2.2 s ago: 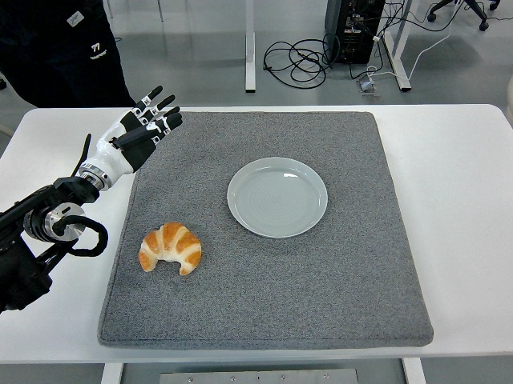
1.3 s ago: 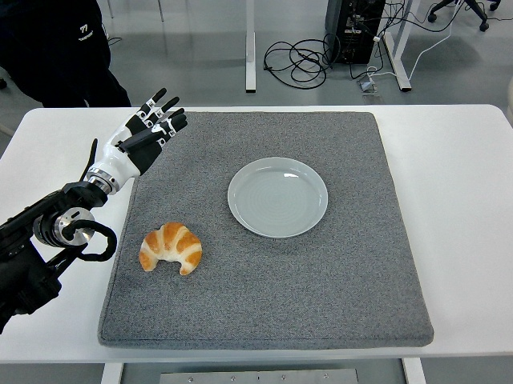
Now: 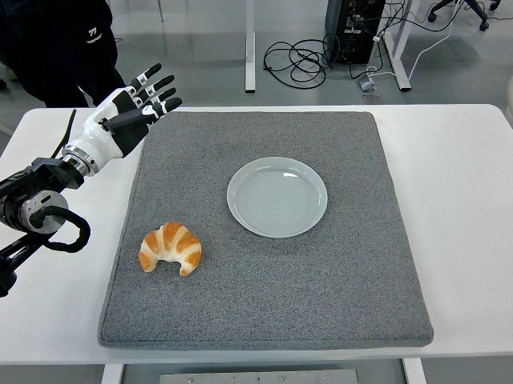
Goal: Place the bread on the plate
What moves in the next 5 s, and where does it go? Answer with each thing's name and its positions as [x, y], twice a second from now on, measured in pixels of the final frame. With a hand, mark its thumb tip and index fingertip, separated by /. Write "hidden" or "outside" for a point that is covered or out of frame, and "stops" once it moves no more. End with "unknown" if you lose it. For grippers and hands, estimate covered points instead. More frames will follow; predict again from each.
croissant: [170, 247] [170, 247] [170, 247] [170, 247] [170, 247] [170, 247] [170, 249] [166, 240] [147, 206] [151, 144] [221, 100]
black and white robot hand: [180, 101]/[159, 66] [155, 138]/[144, 79] [140, 186]/[153, 108] [139, 241]/[171, 162] [158, 270]/[190, 196] [169, 274]/[196, 202] [174, 269]/[196, 214] [172, 255]/[191, 220] [154, 222]/[171, 191] [158, 160]/[175, 129] [227, 117]/[244, 87]

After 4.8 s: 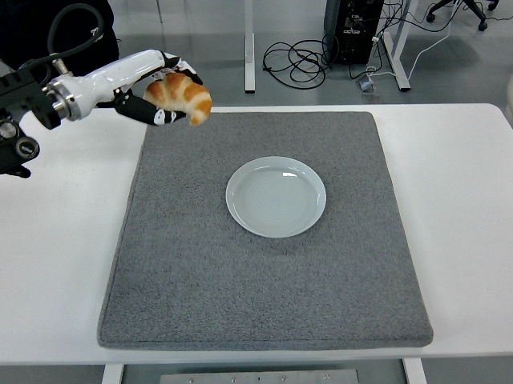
croissant: [178, 97] [278, 106] [293, 161] [292, 187] [284, 194] stops
black and white robot hand: [185, 114]/[202, 83] [282, 122]/[299, 92] [297, 174]/[316, 151] [296, 200]/[314, 176] [288, 206]/[305, 182] [286, 209]/[308, 170] [284, 212]/[308, 157] [275, 190]/[291, 122] [250, 127]/[242, 63] [201, 87]/[182, 43] [168, 89]/[146, 51]

